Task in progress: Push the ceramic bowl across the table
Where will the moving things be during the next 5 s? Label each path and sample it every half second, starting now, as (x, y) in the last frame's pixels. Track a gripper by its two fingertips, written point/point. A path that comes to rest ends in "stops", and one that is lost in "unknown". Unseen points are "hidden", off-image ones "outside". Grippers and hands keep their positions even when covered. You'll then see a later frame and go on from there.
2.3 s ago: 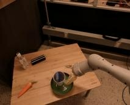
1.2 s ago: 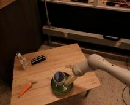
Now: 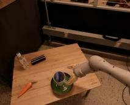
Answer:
green ceramic bowl: (62, 84) (62, 84) (62, 84) (62, 84) (62, 83) (61, 82) (60, 81) (57, 80) (54, 79) (51, 78) (49, 77)
white cup with blue packet: (59, 78) (59, 78) (59, 78) (59, 78) (59, 78) (58, 77) (57, 76) (55, 75) (51, 73) (48, 73) (46, 72)
robot's right gripper: (66, 82)/(66, 68) (71, 89)/(73, 74) (74, 91)/(77, 77) (72, 93)/(76, 79) (69, 91)/(73, 78) (68, 90)/(72, 77) (67, 89)/(70, 76) (64, 87)/(67, 74) (60, 85)/(63, 72) (55, 83)/(58, 70) (51, 81)/(53, 68)

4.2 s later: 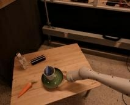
green ceramic bowl: (52, 78) (51, 78) (49, 77) (47, 77) (47, 77) (47, 77) (47, 77) (46, 77) (44, 77) (43, 77) (41, 77)
white cup with blue packet: (49, 73) (47, 72) (45, 72) (43, 72) (43, 72) (43, 72) (43, 72) (42, 72) (40, 72) (39, 72) (37, 73)
robot's right gripper: (58, 84)/(61, 71) (54, 82)/(56, 69) (51, 81)/(53, 68) (55, 80)/(57, 67) (61, 82)/(63, 69) (58, 84)/(60, 71) (55, 84)/(57, 71) (53, 83)/(55, 70) (51, 83)/(53, 70) (49, 82)/(52, 70) (47, 82)/(49, 69)

